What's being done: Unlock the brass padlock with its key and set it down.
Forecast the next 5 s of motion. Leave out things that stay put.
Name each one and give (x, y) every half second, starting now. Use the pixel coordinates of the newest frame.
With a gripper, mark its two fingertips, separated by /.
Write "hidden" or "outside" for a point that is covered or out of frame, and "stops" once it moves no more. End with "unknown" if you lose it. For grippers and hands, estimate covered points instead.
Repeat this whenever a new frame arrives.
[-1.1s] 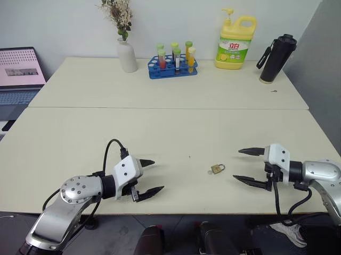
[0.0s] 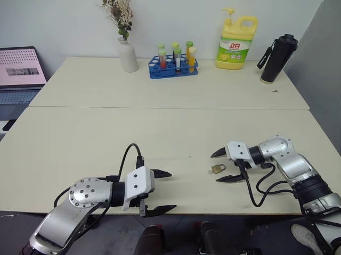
brass padlock: (218, 168) (218, 168) (216, 161) (211, 135) (205, 130) (204, 130) stops
small silver key: (210, 172) (210, 171) (208, 162) (202, 135) (195, 131) (195, 130) (194, 129) (194, 128) (194, 128) (194, 129) hidden
left gripper: (172, 175)/(177, 206) (171, 173)/(176, 203) (171, 164)/(177, 192) (173, 133)/(185, 152) (185, 120)/(197, 137) (191, 124)/(197, 132) (194, 127)/(196, 130) (196, 127)/(197, 130) (197, 126)/(197, 131) (197, 121)/(204, 132) (199, 124)/(204, 130)
right gripper: (210, 157)/(215, 180) (211, 160)/(215, 176) (211, 157)/(213, 165) (207, 130)/(207, 139) (200, 125)/(201, 134) stops

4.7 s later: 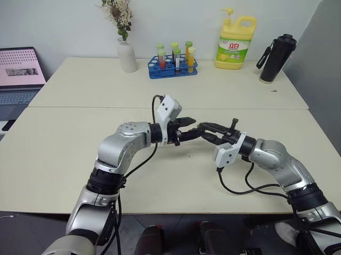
brass padlock: (203, 127) (202, 127) (202, 128) (202, 132) (203, 138) (203, 142) (203, 146) (202, 148) (194, 157) (191, 162) (191, 163)
left gripper: (197, 121)/(203, 131) (201, 125)/(204, 129) (201, 126)/(204, 130) (199, 131)/(202, 135) (199, 135)/(203, 141) (199, 139)/(203, 146) (199, 142)/(204, 149) (199, 142)/(203, 150) (190, 153)/(194, 158) (188, 159)/(192, 163) (189, 159)/(195, 164)
right gripper: (199, 124)/(200, 133) (198, 124)/(199, 134) (207, 125)/(204, 140) (215, 135)/(212, 146) (211, 136)/(210, 142) (208, 139)/(208, 141) (208, 144)/(208, 147) (207, 148)/(208, 151) (216, 155)/(215, 167) (212, 152)/(209, 179) (211, 152)/(208, 181)

